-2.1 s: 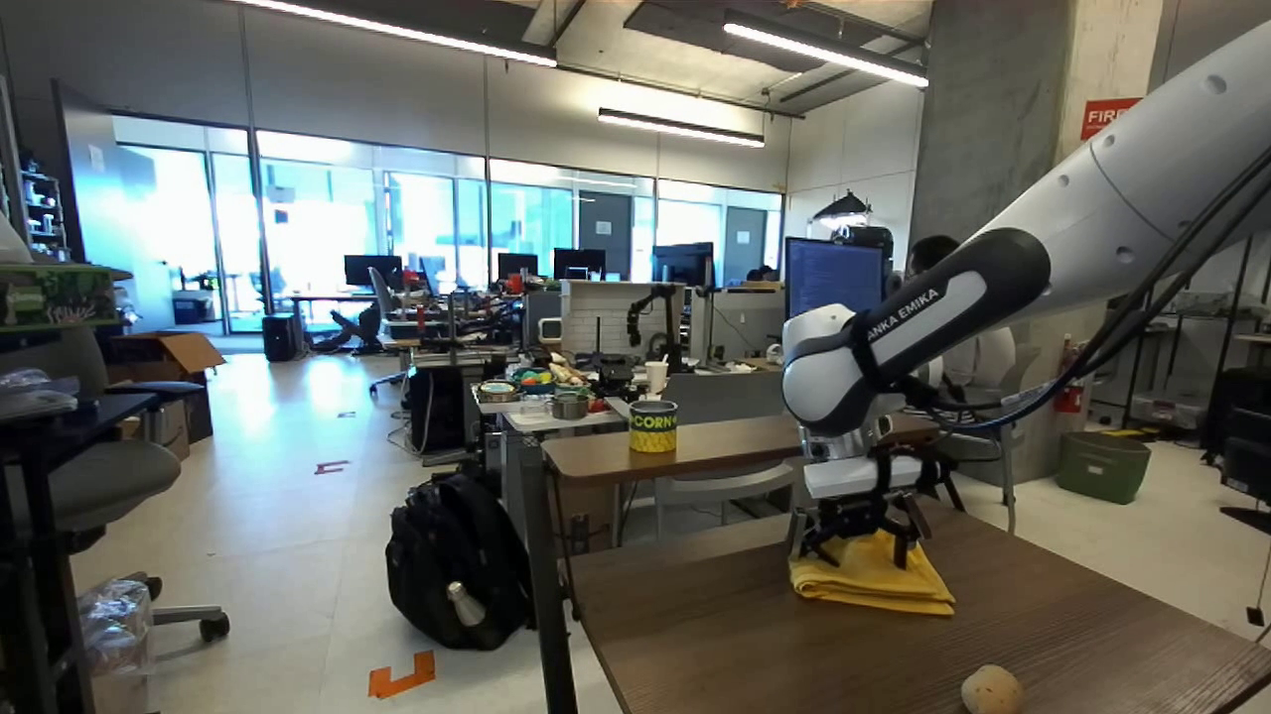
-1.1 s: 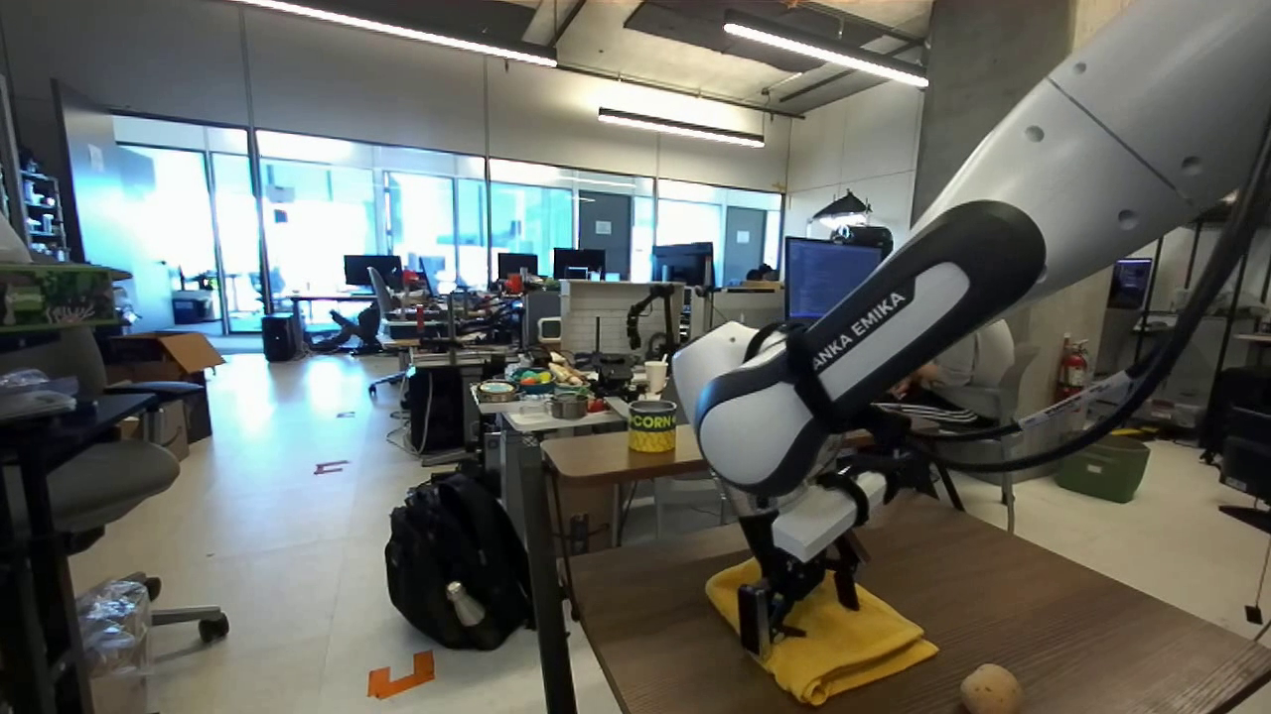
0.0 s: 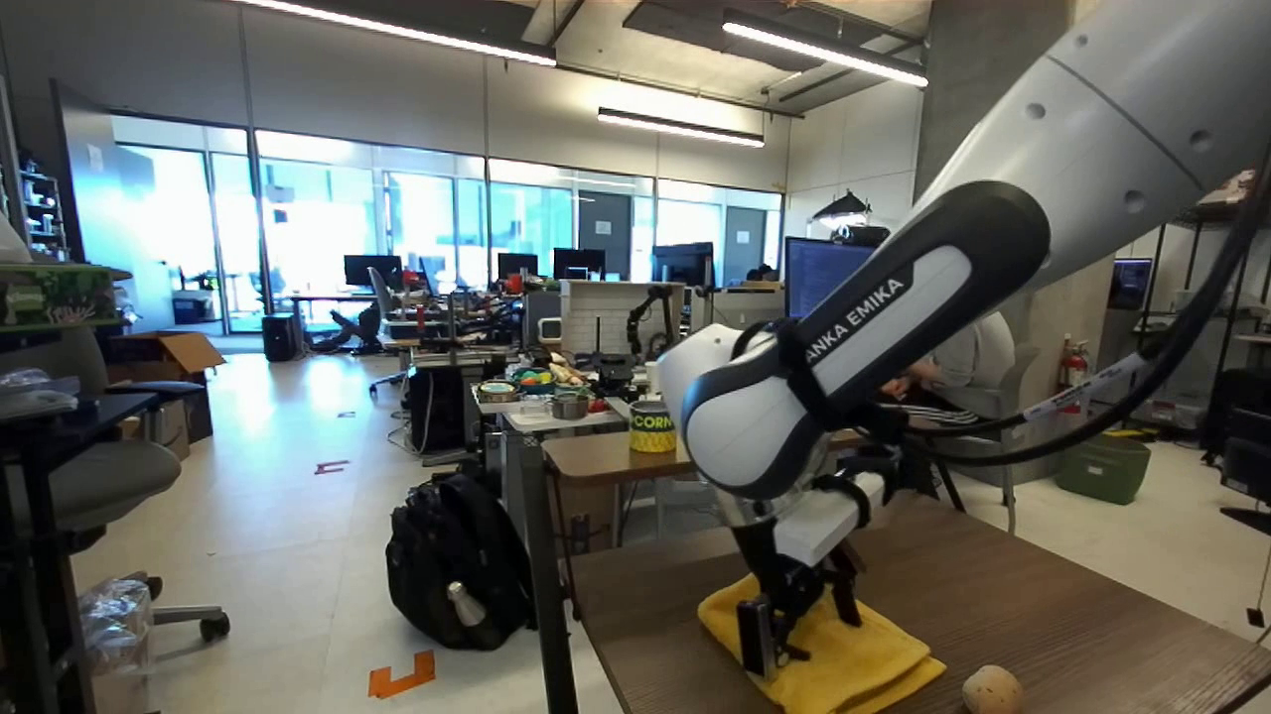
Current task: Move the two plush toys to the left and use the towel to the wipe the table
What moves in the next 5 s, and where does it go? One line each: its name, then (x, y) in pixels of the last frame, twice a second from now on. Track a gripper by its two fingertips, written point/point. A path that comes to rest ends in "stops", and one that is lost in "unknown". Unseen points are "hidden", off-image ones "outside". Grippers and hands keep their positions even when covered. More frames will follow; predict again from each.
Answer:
yellow towel: (820, 645) (925, 617) (888, 593) (860, 589) (840, 588) (832, 589) (830, 588) (825, 580) (965, 594) (1100, 608) (1141, 621)
gripper: (853, 626)/(808, 686) (970, 618)/(912, 651) (921, 593)/(861, 619) (876, 566)/(816, 592) (868, 571)/(810, 595) (862, 579)/(813, 596) (861, 579)/(812, 597) (845, 570)/(797, 587) (921, 590)/(877, 611) (1133, 617)/(1085, 649) (1174, 627)/(1127, 662)

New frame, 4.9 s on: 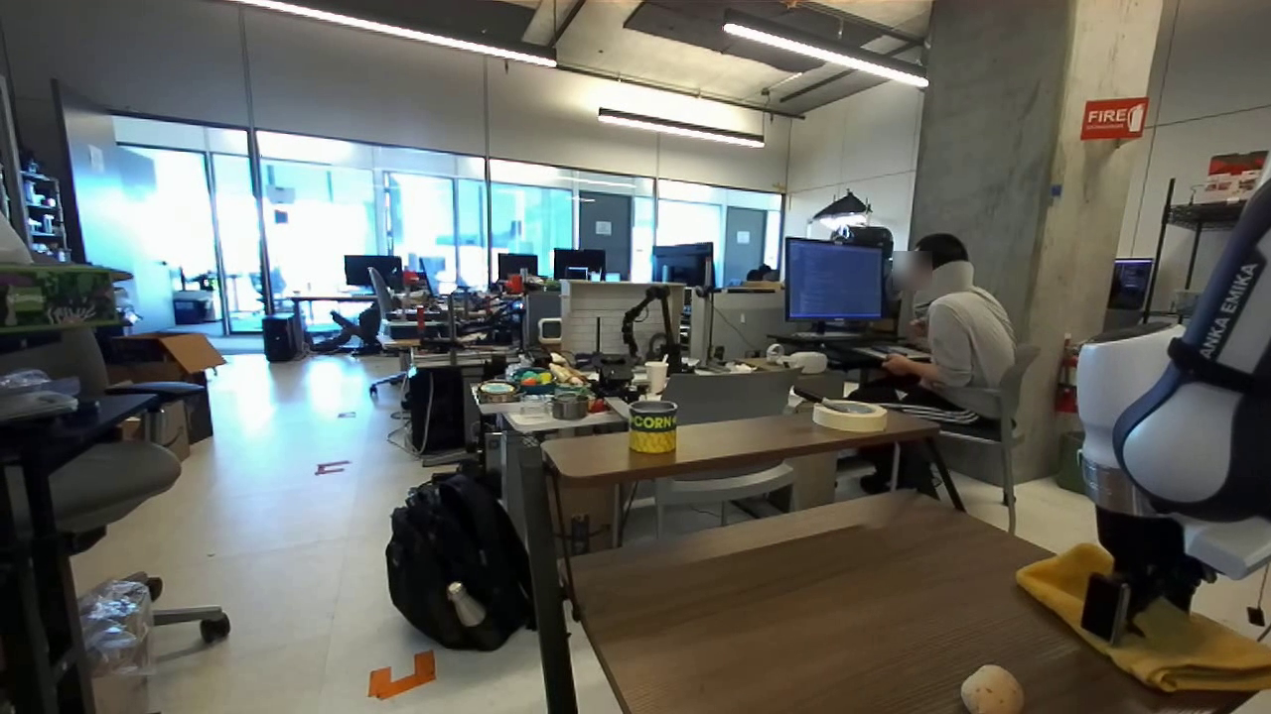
yellow towel: (1146, 621) (1126, 622) (1104, 589) (1085, 568) (1062, 568) (1051, 575) (1029, 591) (1023, 595) (1034, 583) (1044, 568) (974, 585)
gripper: (1177, 627)/(1130, 662) (1144, 634)/(1103, 668) (1124, 602)/(1066, 617) (1105, 583)/(1045, 592) (1086, 569)/(1036, 592) (1058, 568)/(1029, 587) (1026, 579)/(1013, 585) (1048, 582)/(1014, 596) (1061, 580)/(1014, 599) (1097, 548)/(1042, 562) (1016, 578)/(965, 599)

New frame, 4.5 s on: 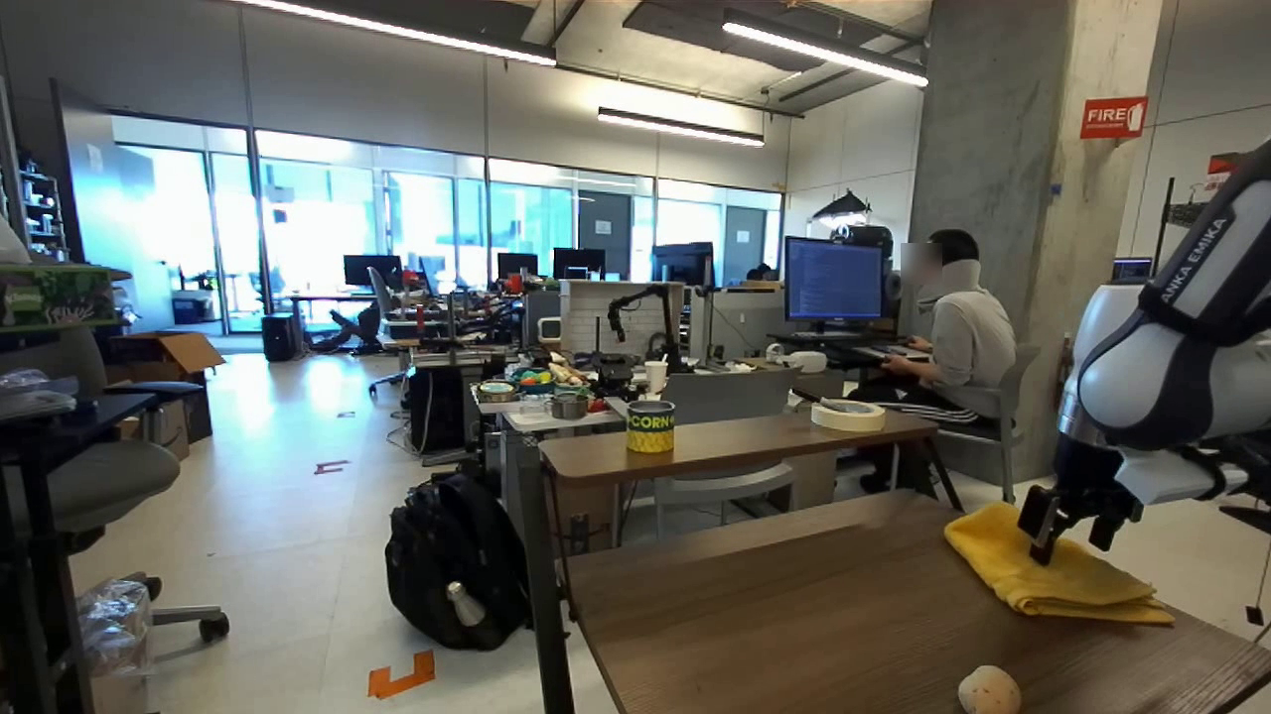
yellow towel: (1049, 567) (979, 584) (909, 600) (867, 612) (884, 617) (900, 621) (918, 617) (951, 592) (993, 558) (894, 572) (754, 643)
gripper: (1097, 548)/(1042, 562) (1025, 576)/(974, 596) (879, 591)/(827, 620) (926, 537)/(870, 558) (975, 529)/(918, 543) (926, 564)/(868, 578) (946, 604)/(887, 621) (1010, 558)/(946, 569) (1055, 541)/(988, 546) (928, 554)/(867, 565) (789, 605)/(723, 636)

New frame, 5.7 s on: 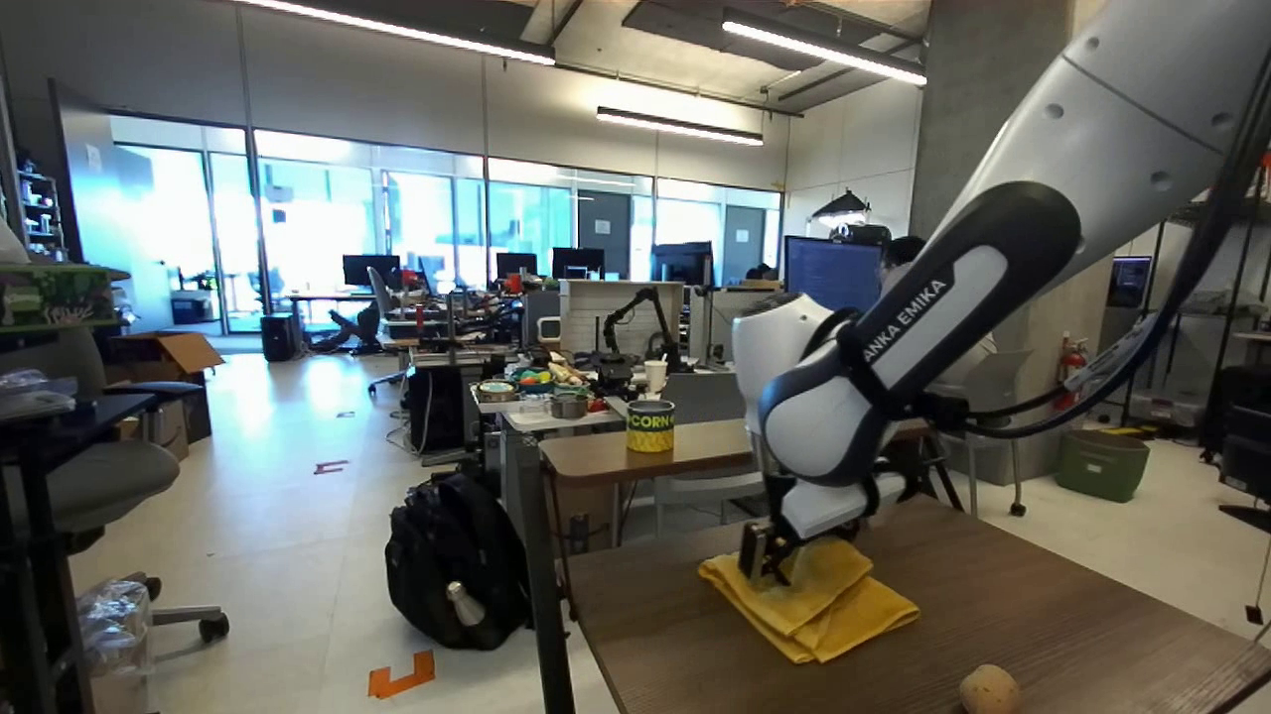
yellow towel: (810, 599) (890, 594) (877, 625) (817, 655) (798, 658) stops
gripper: (845, 563)/(787, 592) (971, 559)/(913, 581) (905, 597)/(851, 630) (834, 618)/(781, 667) (888, 573)/(848, 636) (891, 620)/(873, 690) (907, 665)/outside (906, 707)/outside outside outside (920, 526)/(911, 536)

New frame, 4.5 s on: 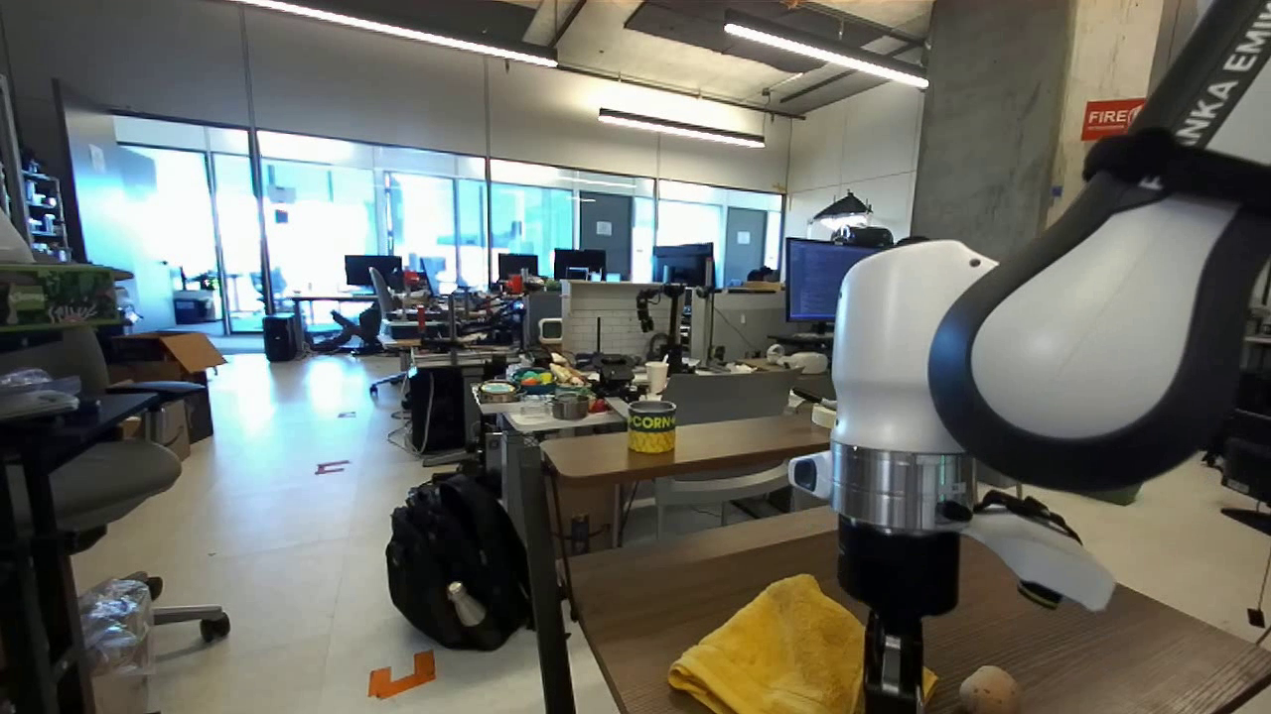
red plush fruit: hidden hidden hidden (990, 523) (970, 539) (963, 543) hidden hidden hidden hidden (965, 543)
tan plush potato: (989, 692) (989, 692) (989, 692) (989, 692) (989, 692) (989, 692) (989, 692) (989, 692) (974, 700) (959, 706) (957, 706)
gripper: outside (926, 516)/(916, 525) (989, 464)/(974, 468) (1000, 544)/(980, 547) (984, 539)/(945, 544) (979, 523)/(920, 538) (1010, 615)/(971, 655) (1010, 688)/outside outside (1028, 698)/(1028, 699) (1012, 637)/(1020, 673)

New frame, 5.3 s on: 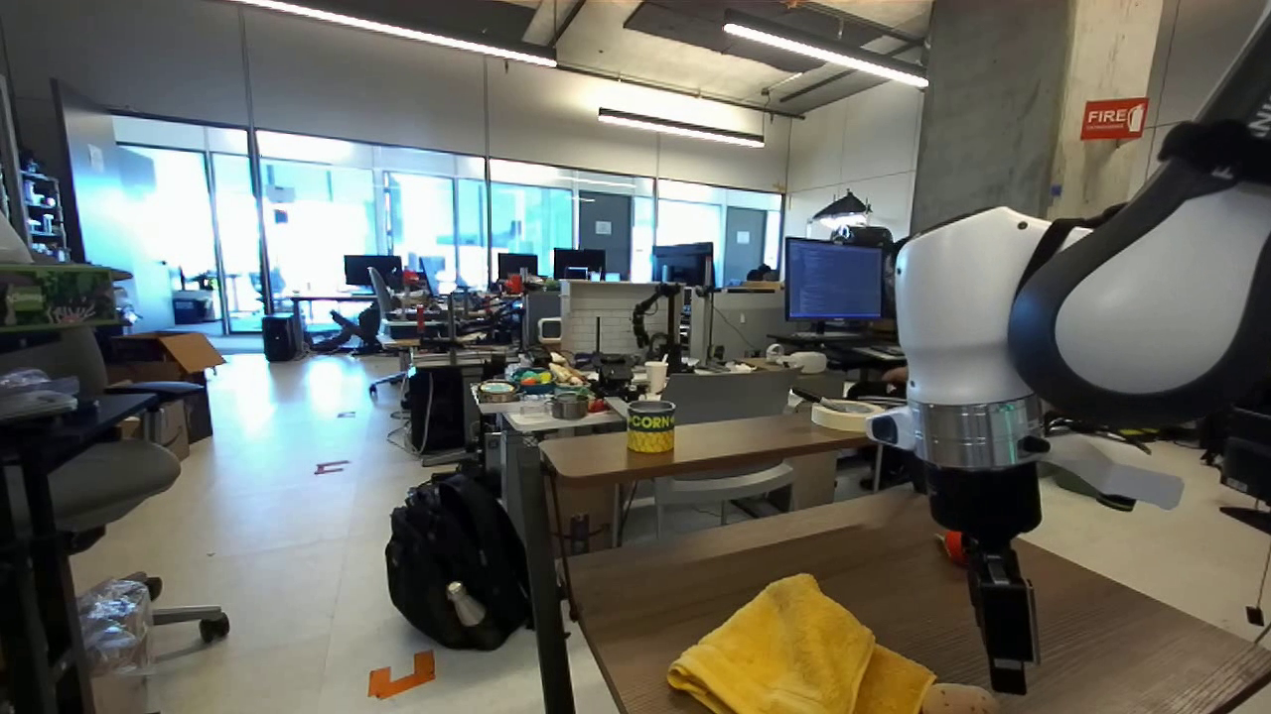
tan plush potato: (957, 706) (957, 705) (959, 696) (952, 664) (980, 605) (1056, 553) (1110, 577) (1115, 589) (1102, 597) stops
gripper: (989, 627)/(1006, 685) (954, 639)/outside (940, 672)/outside (929, 679)/(929, 690) (940, 605)/(939, 612) (1065, 554)/(1061, 558) (1122, 588)/(1114, 591) (1107, 590)/(1087, 598) (1084, 565)/(1032, 590) (914, 516)/(860, 545) (792, 549)/(732, 570)

